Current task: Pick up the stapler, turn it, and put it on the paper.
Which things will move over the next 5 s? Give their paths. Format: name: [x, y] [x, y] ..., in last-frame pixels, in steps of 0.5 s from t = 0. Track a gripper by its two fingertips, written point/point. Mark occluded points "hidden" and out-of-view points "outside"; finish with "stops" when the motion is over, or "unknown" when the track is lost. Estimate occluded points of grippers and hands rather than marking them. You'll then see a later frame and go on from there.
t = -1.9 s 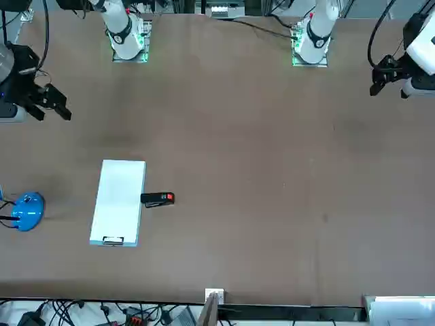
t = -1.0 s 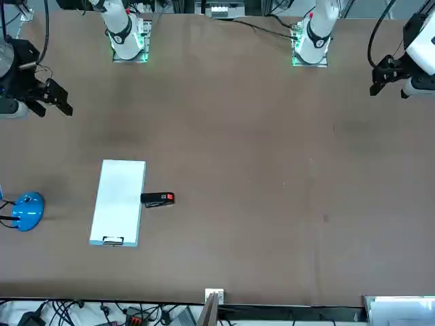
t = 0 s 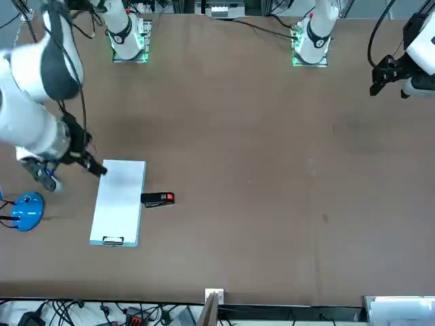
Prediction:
black stapler with red tip: [158, 199] [158, 199] [158, 199] [158, 199] [158, 199] [158, 199] [158, 199] [157, 199] [155, 199] [154, 200] [140, 185]
left gripper: [90, 170]/[105, 173] [110, 193]/[121, 190] [128, 212]/[136, 202] [139, 215]/[144, 198] [144, 218]/[148, 197] [146, 219]/[151, 195] [148, 219]/[151, 194] [148, 217]/[151, 194] [149, 215]/[150, 195] [149, 213]/[149, 195] [140, 198]/[131, 187]

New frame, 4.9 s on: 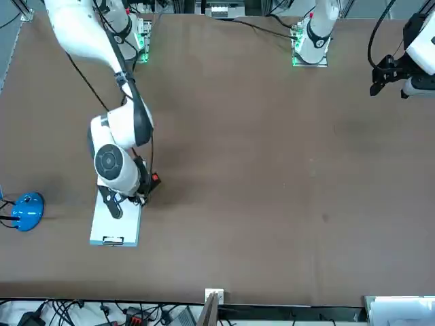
black stapler with red tip: [145, 187] [126, 178] [122, 181] [119, 186] [119, 192] [119, 194] [118, 194] [116, 196] [116, 199] stops
left gripper: [144, 200]/[136, 188] [127, 192]/[116, 185] [125, 193]/[114, 190] [124, 196]/[112, 194] [123, 200]/[111, 199] [123, 202]/[111, 201] [121, 203]/[111, 201] [119, 204]/[108, 202] [121, 205]/[108, 203] [120, 205]/[105, 202] [114, 199]/[96, 195]

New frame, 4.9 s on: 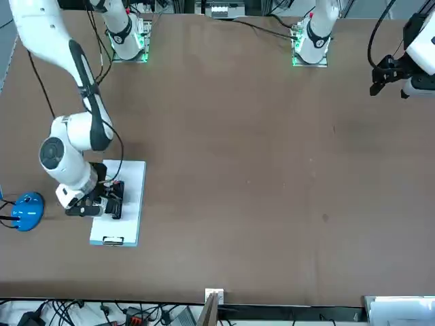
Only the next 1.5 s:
left gripper: [120, 205]/[103, 200] [97, 181]/[77, 178] [75, 157]/[51, 155] [53, 132]/[24, 132]

